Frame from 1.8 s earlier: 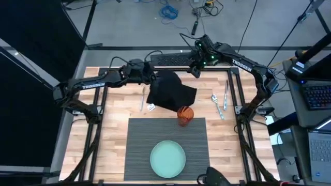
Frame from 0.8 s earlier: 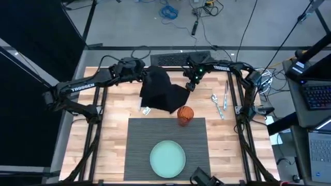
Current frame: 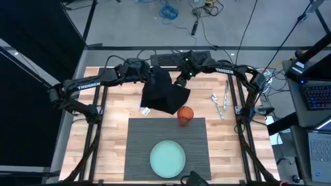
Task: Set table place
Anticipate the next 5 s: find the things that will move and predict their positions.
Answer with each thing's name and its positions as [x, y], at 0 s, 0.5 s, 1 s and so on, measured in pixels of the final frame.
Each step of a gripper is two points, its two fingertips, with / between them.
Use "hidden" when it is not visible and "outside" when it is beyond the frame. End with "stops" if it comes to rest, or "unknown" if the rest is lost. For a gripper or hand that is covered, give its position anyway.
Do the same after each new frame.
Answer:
black cloth napkin: [163, 91] [164, 92] [165, 93] [165, 94] [166, 95] [167, 95] [167, 94] [167, 94] [168, 93] stops
left gripper: [156, 71]/[156, 73] [159, 72]/[159, 75] [159, 72]/[160, 77] [160, 74]/[161, 80] [165, 78]/[165, 85] [166, 78]/[165, 85] [165, 77]/[165, 84] [164, 76]/[164, 83] [164, 76]/[164, 83] [164, 75]/[164, 82] [160, 80]/[158, 88]
right gripper: [175, 79]/[179, 85] [174, 78]/[177, 85] [172, 76]/[176, 82] [170, 74]/[174, 79] [168, 74]/[172, 79] [168, 75]/[170, 78] [168, 75]/[170, 77] [169, 71]/[170, 73] [174, 68]/[178, 72] [181, 66]/[186, 72] [187, 71]/[193, 77]

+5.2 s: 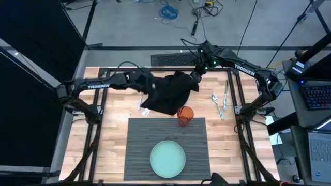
left gripper: [158, 85]/[155, 92] [156, 97]/[153, 104] [158, 97]/[155, 104] [161, 97]/[157, 105] [161, 97]/[157, 104] [158, 94]/[154, 102] [154, 91]/[151, 100] [133, 78]/[130, 90] [135, 85]/[133, 96] [141, 95]/[139, 104] [142, 96]/[142, 106]
right gripper: [189, 73]/[194, 79] [189, 72]/[194, 78] [189, 72]/[194, 78] [189, 72]/[194, 78] [189, 72]/[195, 78] [189, 73]/[195, 79] [189, 73]/[195, 79] [194, 80]/[198, 86] [192, 81]/[197, 87] [189, 79]/[193, 85] [187, 80]/[191, 85]

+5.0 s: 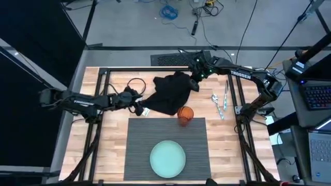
left gripper: [142, 96]/[142, 106] [144, 98]/[144, 108] [145, 100]/[145, 108] [146, 102]/[146, 107] [147, 103]/[146, 106] [147, 102]/[147, 106] [147, 100]/[148, 105] [147, 100]/[147, 105] [146, 104]/[146, 106] [146, 104]/[146, 106] [152, 97]/[152, 99]

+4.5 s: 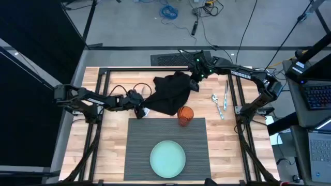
black cloth napkin: [170, 94] [172, 92] [174, 91] [176, 89] [177, 87] [177, 85] [177, 85] [175, 84] [173, 83] [172, 83] [168, 78]
left gripper: [146, 104]/[146, 106] [152, 97]/[152, 99] [157, 90]/[157, 91] [163, 83]/[163, 84] [164, 75]/[164, 77] [164, 71]/[164, 73] [164, 70]/[164, 72] [162, 68]/[162, 69] [160, 65]/[160, 67] [157, 63]/[157, 65] [155, 51]/[155, 53]
right gripper: [186, 80]/[190, 85] [183, 80]/[187, 85] [180, 80]/[184, 86] [176, 80]/[181, 86] [174, 80]/[178, 86] [173, 80]/[177, 86] [172, 80]/[176, 86] [175, 79]/[179, 85] [177, 78]/[181, 85] [179, 77]/[184, 84] [185, 85]/[189, 91]

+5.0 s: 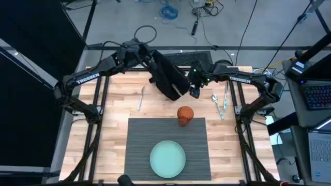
black cloth napkin: [168, 78] [167, 79] [167, 81] [166, 81] [165, 79] [164, 76] [163, 74] [161, 78] stops
left gripper: [155, 51]/[155, 53] [157, 54]/[157, 55] [160, 56]/[160, 57] [160, 56]/[160, 58] [158, 53]/[158, 55] [153, 48]/[153, 50] [151, 46]/[151, 48] [154, 51]/[154, 52] stops
right gripper: [185, 85]/[189, 91] [183, 87]/[186, 93] [181, 90]/[184, 94] [181, 88]/[184, 91] [183, 82]/[186, 86] [185, 75]/[189, 80] [182, 76]/[186, 82] [170, 86]/[174, 92] [167, 89]/[171, 95] [168, 90]/[171, 95] [170, 87]/[172, 91]

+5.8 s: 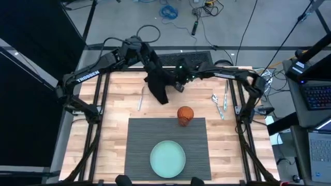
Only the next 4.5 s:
black cloth napkin: [159, 79] [164, 76] [169, 73] [174, 71] [173, 76] [174, 83] [174, 89] [175, 94] [176, 95] [177, 96]
left gripper: [154, 52]/[154, 53] [152, 52]/[152, 53] [150, 52]/[150, 54] [147, 52]/[147, 54] [143, 55]/[143, 57] [146, 67]/[146, 68] [150, 78]/[150, 80] [152, 86]/[152, 87] [153, 93]/[152, 95] [155, 92]/[152, 100]
right gripper: [172, 83]/[173, 84] [183, 69]/[184, 71] [194, 56]/[195, 57] [205, 42]/[206, 44] [207, 47]/[208, 48] [203, 58]/[204, 60] [199, 70]/[200, 71] [197, 78]/[198, 79] [198, 79]/[200, 82] [201, 81]/[207, 86]

